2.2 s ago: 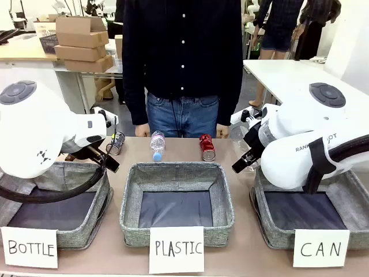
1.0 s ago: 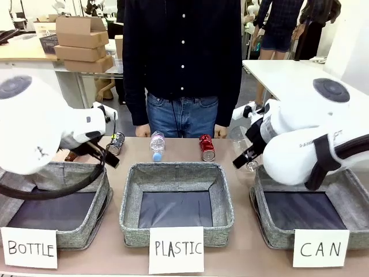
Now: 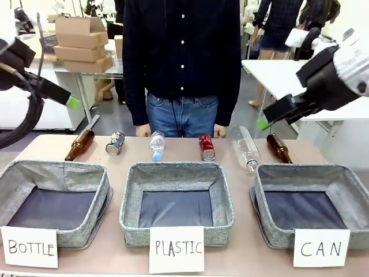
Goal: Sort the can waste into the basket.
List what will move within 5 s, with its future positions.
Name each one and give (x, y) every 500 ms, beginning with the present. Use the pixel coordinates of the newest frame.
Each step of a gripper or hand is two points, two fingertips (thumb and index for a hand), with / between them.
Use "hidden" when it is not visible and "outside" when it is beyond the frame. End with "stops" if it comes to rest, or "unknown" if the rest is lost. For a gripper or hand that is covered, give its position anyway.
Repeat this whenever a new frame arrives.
brown glass bottle: (81, 145) (81, 145) (81, 145) (81, 145) (95, 121) (156, 19) (128, 55) (62, 161) (54, 205) (60, 209) (63, 210)
hand on the left: (149, 138)/(144, 143) (149, 138)/(144, 143) (151, 123)/(148, 129) (88, 133)/(70, 136) (103, 121)/(88, 117) (153, 28)/(149, 12) (133, 52)/(124, 51) (76, 156)/(50, 157) (74, 169)/(52, 173) (111, 128)/(103, 134) (141, 138)/(137, 143)
robot's left gripper: (76, 104)/(51, 93) (46, 101)/(40, 116) (48, 52)/(53, 89) (32, 45)/(41, 85) stops
robot's right gripper: (288, 120)/(262, 124) (311, 114)/(306, 85) (348, 111)/(358, 70) (349, 114)/(361, 70) (349, 116)/(358, 73) (274, 127)/(255, 106) (264, 137)/(242, 122) (251, 133)/(229, 126) (220, 142)/(200, 143) (213, 151)/(193, 152) (207, 152)/(194, 152)

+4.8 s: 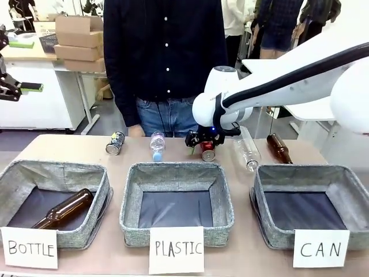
crushed red can: (207, 147) (205, 148) (205, 148) (250, 157) (307, 167) (320, 184) (309, 211) (295, 216) (296, 215) stops
small plastic bottle with blue cap: (157, 145) (157, 145) (157, 145) (157, 145) (157, 145) (178, 14) (172, 10) (168, 189) (169, 196) (169, 204) (169, 207)
hand on the left: (144, 137)/(139, 143) (138, 138)/(133, 144) (140, 137)/(135, 143) (151, 138)/(142, 145) (165, 140)/(150, 149) (175, 12)/(171, 5) (181, 10)/(161, 2) (179, 176)/(157, 195) (166, 160)/(151, 173) (152, 143)/(144, 151) (144, 137)/(139, 143)
hand on the right: outside outside outside outside (211, 137)/(216, 142) (209, 138)/(214, 143) (210, 137)/(215, 142) (213, 137)/(217, 140) (209, 137)/(214, 141) (205, 137)/(210, 142) (203, 137)/(208, 142)
robot's right gripper: (209, 152)/(193, 152) (204, 153)/(200, 153) (207, 153)/(198, 153) (224, 140)/(214, 140) (305, 170)/(295, 171) (323, 190)/(314, 191) (324, 190)/(310, 191) (329, 186)/(307, 188) (310, 175)/(294, 164) (315, 141)/(329, 108) (309, 149)/(314, 119)

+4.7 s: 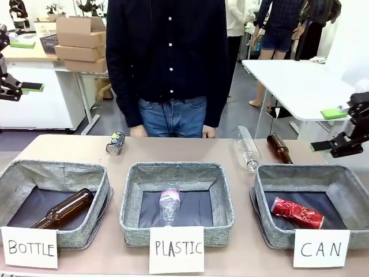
small plastic bottle with blue cap: (169, 207) (169, 207) (169, 207) (169, 207) (169, 207) (169, 207) (169, 207) (169, 207) (163, 206) (152, 206) (149, 205)
large clear plastic bottle: (245, 148) (245, 148) (245, 148) (245, 148) (245, 148) (222, 87) (191, 9) (184, 81) (182, 190) (184, 202) (184, 201)
hand on the right: (204, 137)/(208, 143) (203, 137)/(207, 142) (206, 138)/(214, 142) (217, 140)/(231, 143) (227, 143)/(248, 143) (211, 84)/(229, 85) (184, 10)/(196, 7) (183, 77)/(204, 77) (187, 171)/(195, 187) (198, 124)/(202, 135) (202, 120)/(205, 128)
robot's left gripper: (34, 46)/(43, 86) (34, 46)/(43, 86) (34, 46)/(43, 86) (34, 46)/(43, 86) (88, 79)/(74, 100) (116, 116)/(95, 119) (117, 117)/(96, 119) (127, 135)/(107, 136) (129, 143)/(110, 143) (121, 146)/(117, 146) (122, 145)/(116, 146)

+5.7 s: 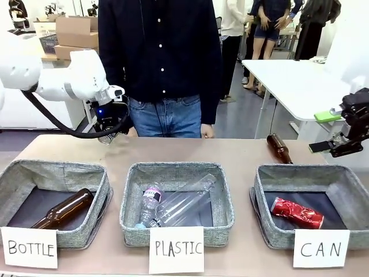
black and silver can: (108, 133) (89, 126) (69, 125) (75, 127) (163, 145) (252, 164) (302, 169) (302, 169) (305, 184) (304, 198) (304, 198)
brown glass bottle: (280, 149) (280, 149) (280, 149) (273, 139) (239, 88) (205, 37) (184, 6) stops
hand on the left: (137, 137)/(132, 143) (140, 137)/(135, 143) (146, 137)/(140, 143) (149, 137)/(144, 143) stops
hand on the right: (202, 137)/(207, 141) (213, 133)/(219, 137) (232, 126)/(241, 128) (262, 121)/(278, 117) (236, 76)/(239, 77) (210, 30)/(201, 36) (193, 2)/(178, 11) stops
robot's left gripper: (117, 141)/(117, 141) (89, 122)/(89, 122) (72, 130)/(72, 130) (91, 120)/(91, 120) (239, 122)/(239, 122) (313, 170)/(313, 170) (319, 178)/(319, 178) (322, 179)/(311, 160) (322, 179)/(311, 160) (318, 173)/(304, 151) (242, 127)/(228, 117)
robot's right gripper: (311, 148)/(316, 119) (311, 148)/(316, 118) (311, 148)/(316, 119) (319, 143)/(324, 114) outside outside outside outside outside outside outside

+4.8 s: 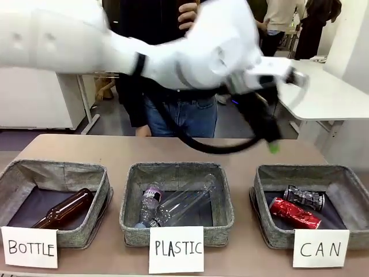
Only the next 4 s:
brown glass bottle: (186, 5) (184, 6) (181, 5) (177, 4) (152, 37) (94, 121) (36, 205) stops
hand on the left: (150, 136)/(145, 142) (151, 137)/(145, 141) (160, 86)/(160, 90) (168, 34)/(175, 40) (151, 38)/(156, 42) (97, 125)/(87, 125) (43, 212)/(17, 208) (90, 175)/(74, 176) (137, 138)/(131, 144)
hand on the right: (195, 1)/(179, 8) (193, 2)/(178, 11) (190, 10)/(183, 11) (186, 17)/(189, 12) (188, 40)/(195, 32) (198, 85)/(203, 83) (209, 130)/(210, 134) (205, 134)/(208, 137) (201, 137)/(206, 141)
robot's left gripper: (281, 154)/(266, 138) (163, 97)/(149, 96) (82, 77)/(80, 95) (94, 80)/(90, 97) stops
robot's right gripper: outside (341, 106)/(346, 82) (280, 93)/(293, 57) (282, 93)/(296, 56) stops

